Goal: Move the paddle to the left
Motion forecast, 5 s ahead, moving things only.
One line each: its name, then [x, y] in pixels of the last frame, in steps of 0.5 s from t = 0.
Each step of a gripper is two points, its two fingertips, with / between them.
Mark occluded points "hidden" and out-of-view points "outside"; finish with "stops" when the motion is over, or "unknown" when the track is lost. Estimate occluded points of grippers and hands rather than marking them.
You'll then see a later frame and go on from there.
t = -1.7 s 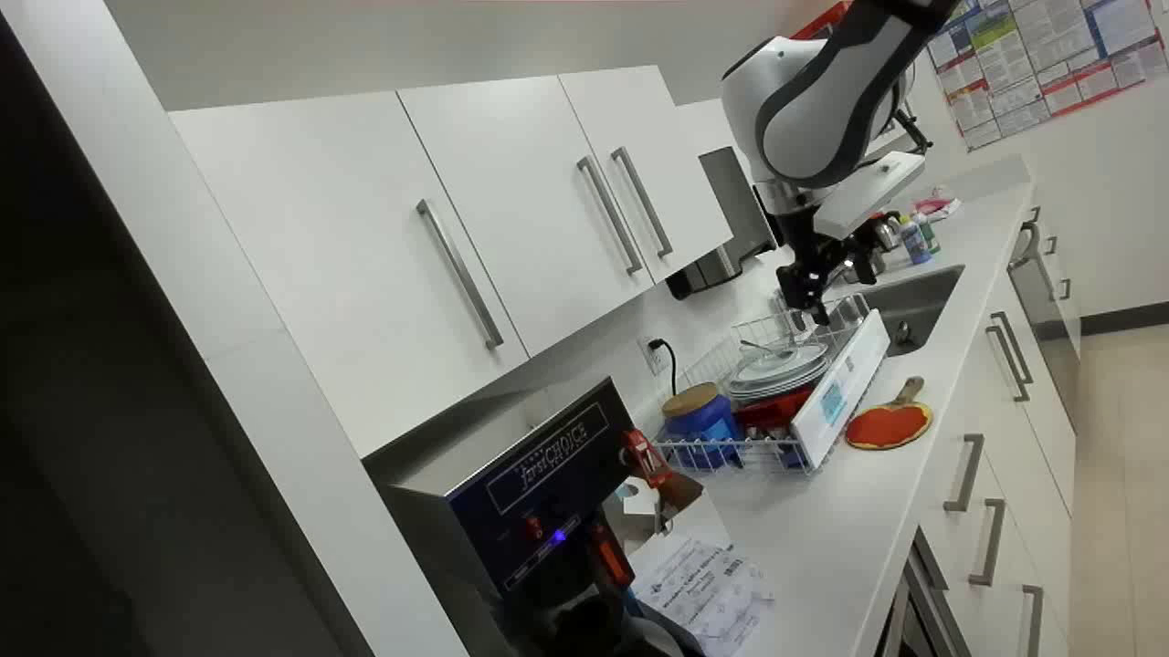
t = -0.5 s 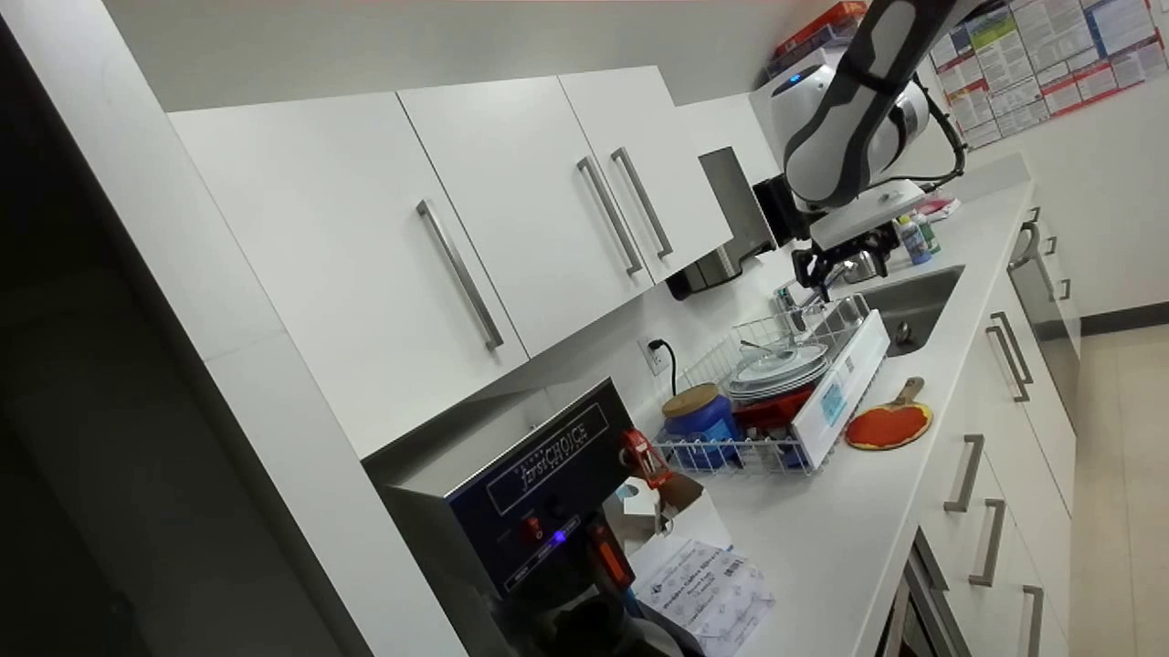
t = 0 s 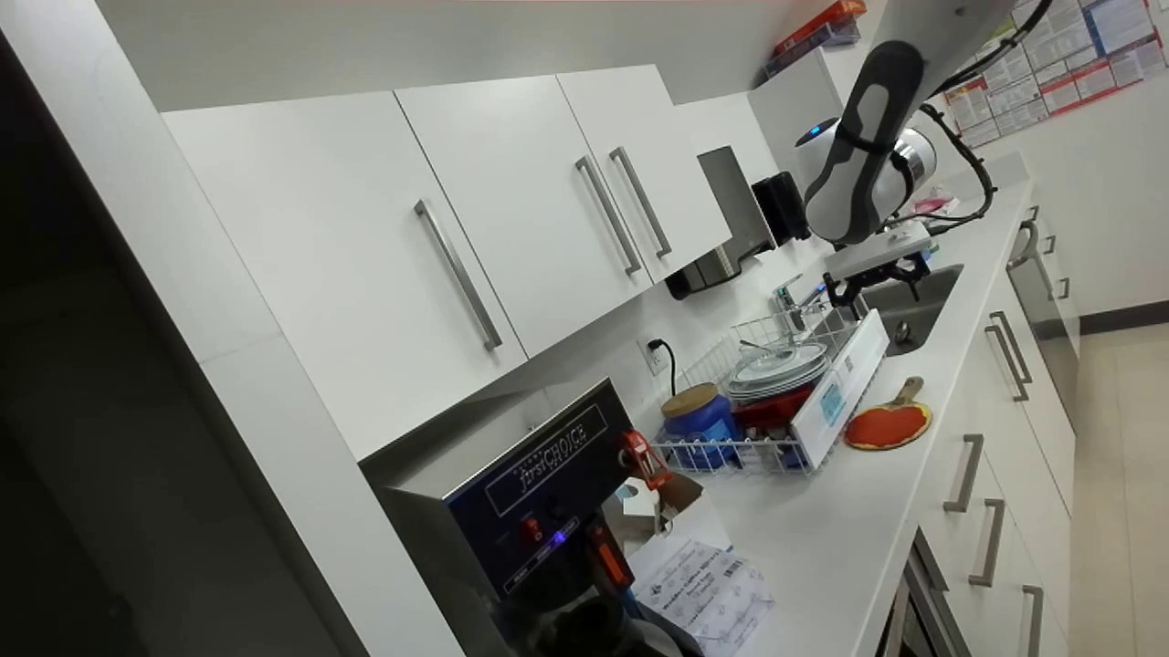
gripper: [910, 299]/[857, 317] [908, 305]/[854, 319] [896, 334]/[848, 337] [913, 346]/[872, 344] [920, 355]/[880, 355] [918, 373]/[877, 374] [919, 376]/[877, 378] [923, 380]/[882, 382] [927, 390]/[886, 391] [923, 397]/[893, 398] [913, 397]/[899, 398]

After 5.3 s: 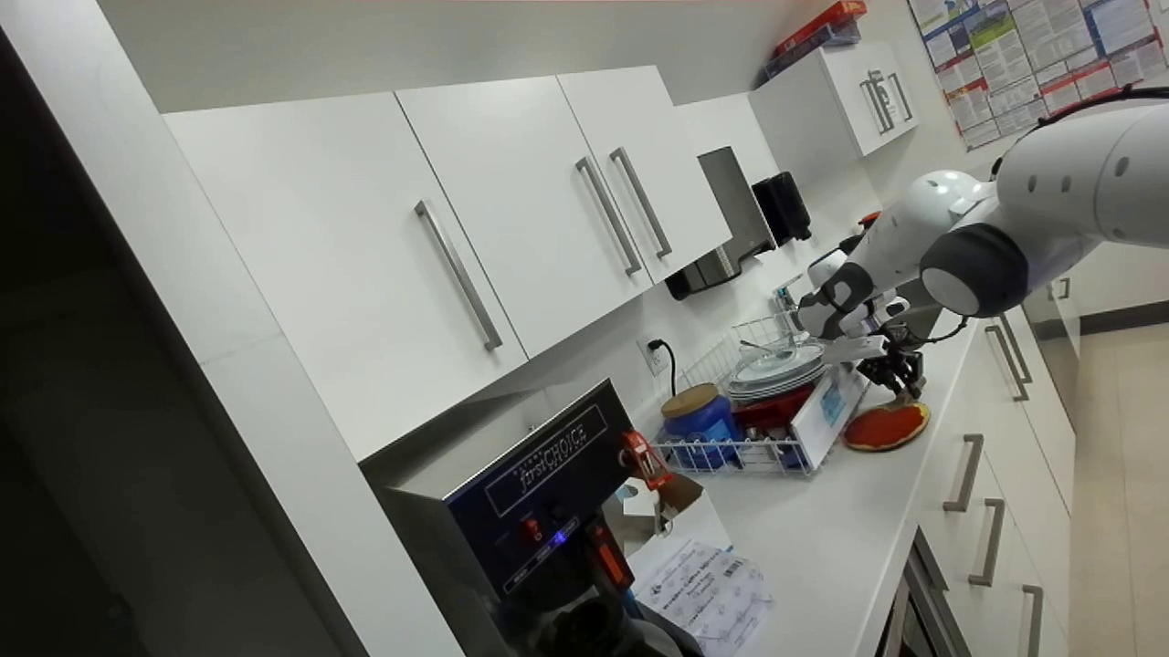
red ping-pong paddle: [888, 420] [886, 416] [885, 414] [884, 412] [882, 420] [877, 427] [877, 429] [877, 433] [873, 438] [864, 440] [855, 442]
gripper: [915, 396]/[901, 397] [908, 388]/[895, 389] [903, 381]/[889, 382] [901, 379]/[887, 380] [896, 386]/[882, 387] [891, 393]/[876, 394] [890, 395]/[875, 398] [889, 398]/[875, 401] [879, 406]/[864, 410] stops

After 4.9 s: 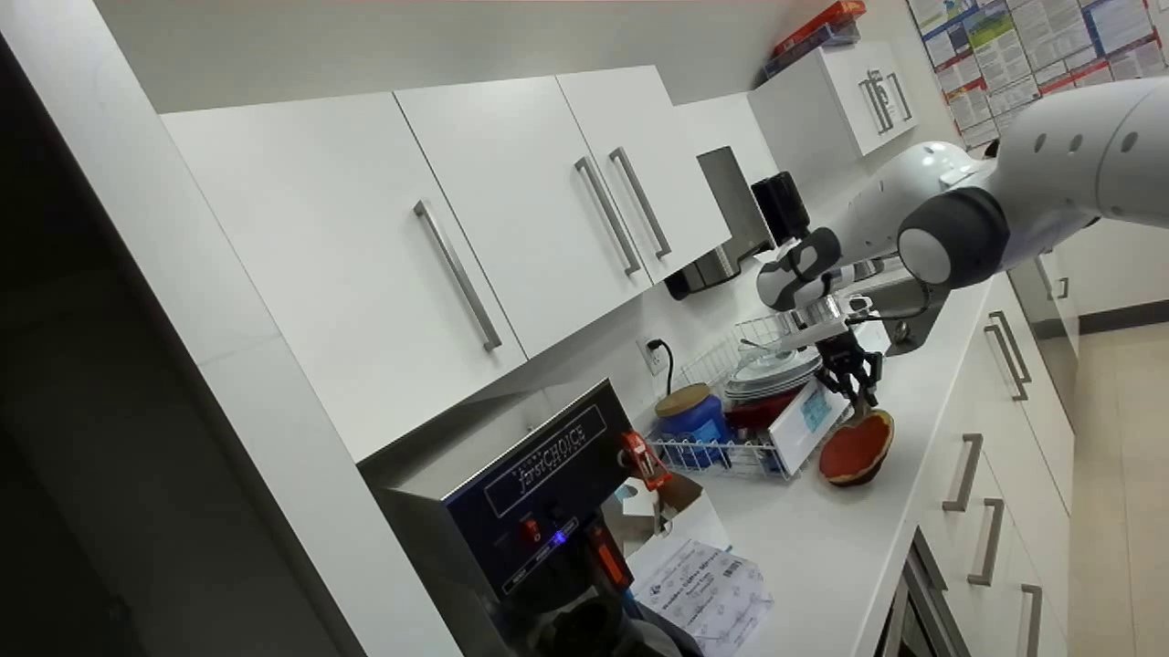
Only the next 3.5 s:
red ping-pong paddle: [857, 442] [848, 445] [848, 448] [839, 462] [826, 500] [803, 543] [805, 552] [806, 553]
gripper: [872, 407]/[859, 410] [868, 409]/[855, 411] [870, 409]/[857, 411] [863, 423]/[849, 425] [848, 458]/[833, 460] [825, 502]/[810, 503] [825, 509]/[798, 511] [841, 495]/[790, 502]

